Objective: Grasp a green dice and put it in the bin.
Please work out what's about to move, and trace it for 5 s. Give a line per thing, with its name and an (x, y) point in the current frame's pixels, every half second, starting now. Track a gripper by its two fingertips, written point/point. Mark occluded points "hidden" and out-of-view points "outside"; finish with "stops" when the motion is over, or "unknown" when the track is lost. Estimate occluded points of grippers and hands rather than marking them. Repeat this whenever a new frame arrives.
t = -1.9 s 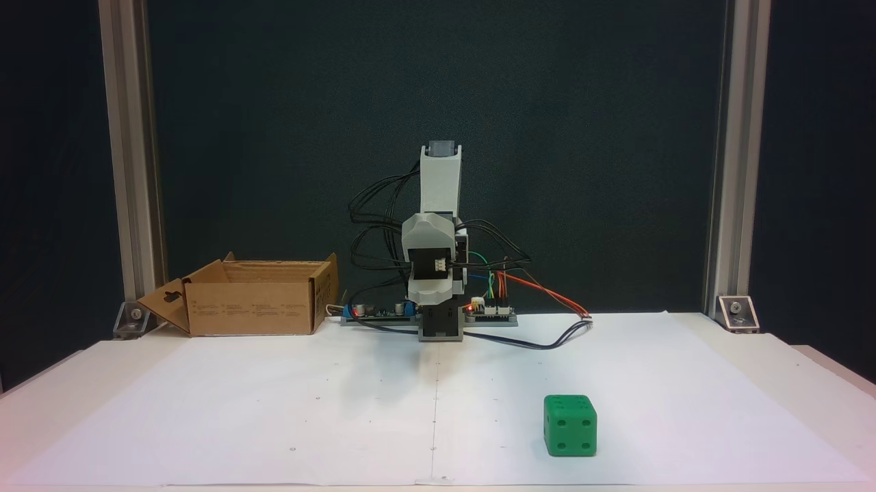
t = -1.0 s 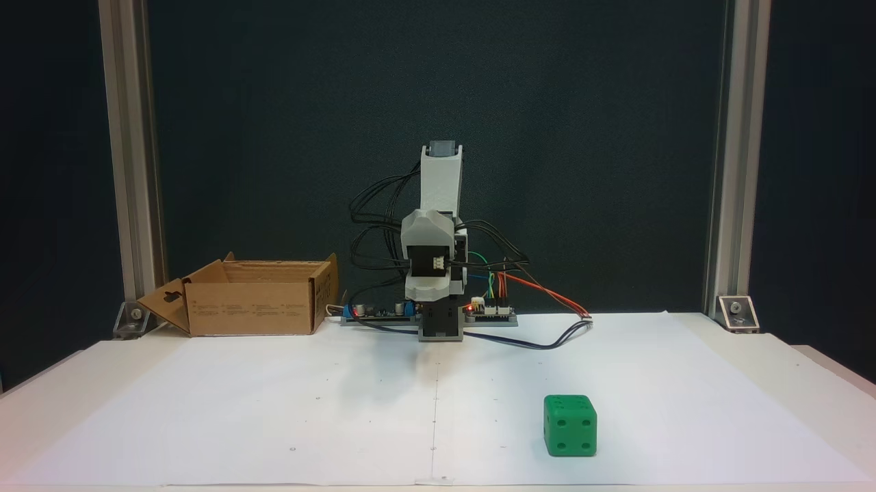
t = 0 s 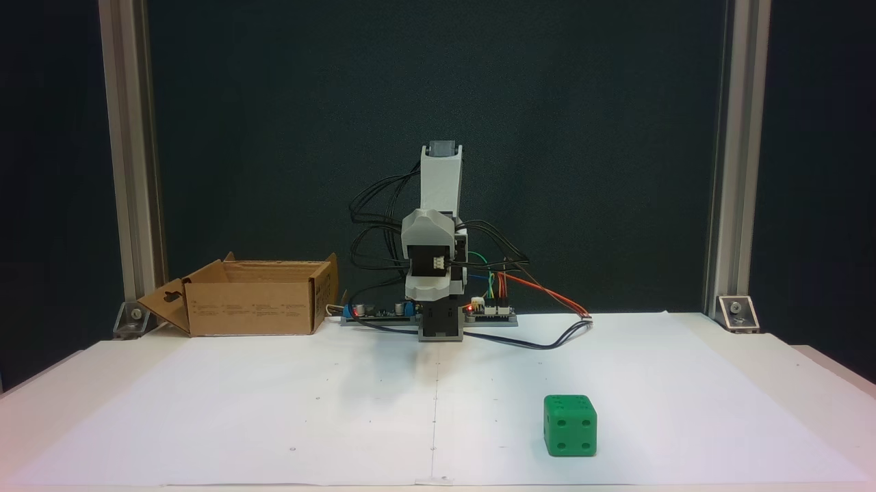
gripper: (434, 185)/(433, 241) (432, 197)/(431, 254) (410, 187)/(413, 246) (423, 252)/(435, 279) (527, 235)/(520, 255) (586, 240)/(570, 261) (602, 312)/(583, 318) (601, 305)/(587, 314) (611, 356)/(596, 356) (621, 376)/(606, 374) (626, 386)/(610, 382)

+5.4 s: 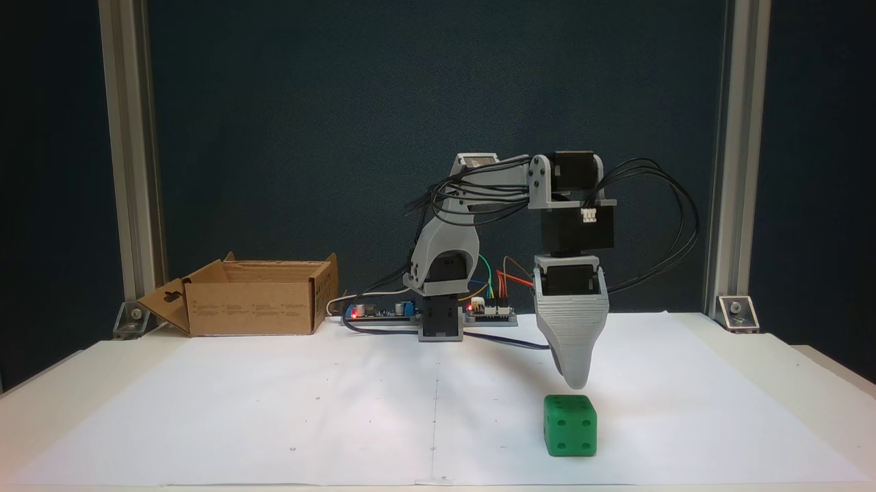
green dice: (569, 425) (569, 425) (569, 425) (567, 423) (547, 302) (405, 223) (295, 218) (278, 237) (282, 267) (274, 260) hidden
gripper: (637, 398)/(618, 394) (631, 442)/(613, 428) (631, 472)/(615, 454) (623, 473)/(615, 463) (599, 363)/(595, 364) (412, 218)/(429, 234) (175, 216)/(203, 229) (245, 227)/(264, 234) (232, 262)/(253, 266) (223, 279)/(261, 282) (155, 187)/(201, 217)

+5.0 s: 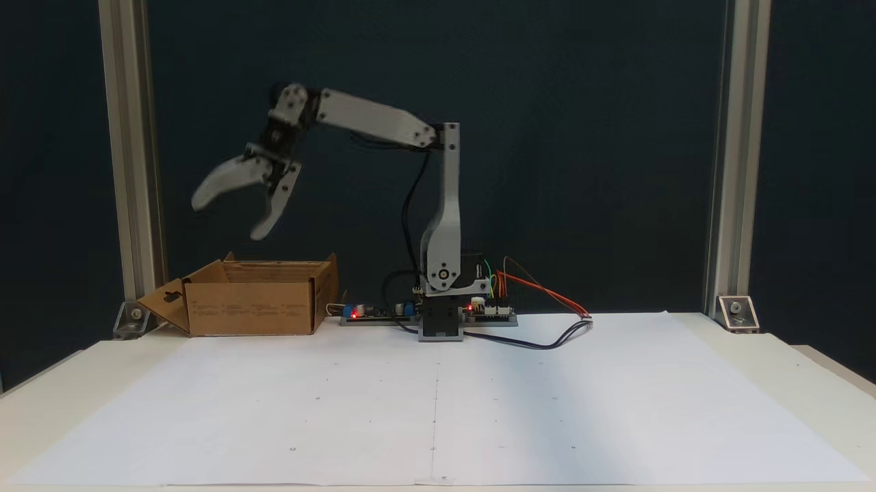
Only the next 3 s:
gripper: (155, 187)/(201, 217) (312, 66)/(338, 132) (432, 133)/(439, 196) (410, 138)/(418, 205) (419, 159)/(425, 220) (424, 154)/(428, 209) (425, 158)/(429, 212)

